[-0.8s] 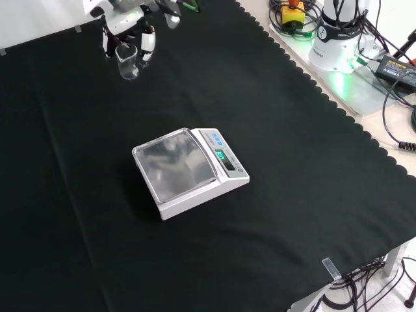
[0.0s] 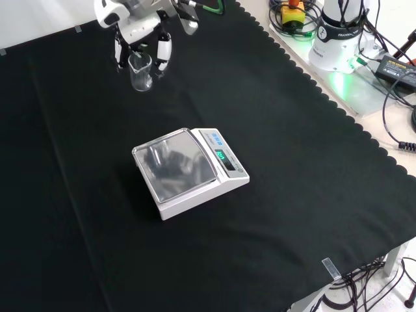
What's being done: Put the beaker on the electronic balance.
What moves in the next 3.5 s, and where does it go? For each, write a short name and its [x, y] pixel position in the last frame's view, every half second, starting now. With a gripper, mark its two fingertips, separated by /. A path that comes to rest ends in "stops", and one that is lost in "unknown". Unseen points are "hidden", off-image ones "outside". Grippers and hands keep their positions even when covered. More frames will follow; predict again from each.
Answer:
clear glass beaker: [141, 72] [146, 92] [154, 115] [162, 135] [170, 147] [175, 154] stops
robot gripper: [125, 70]/[157, 74] [129, 92]/[163, 94] [137, 116]/[171, 117] [145, 139]/[178, 137] [154, 153]/[185, 149] [158, 160]/[192, 155] [153, 158]/[198, 154] [145, 149]/[206, 146]

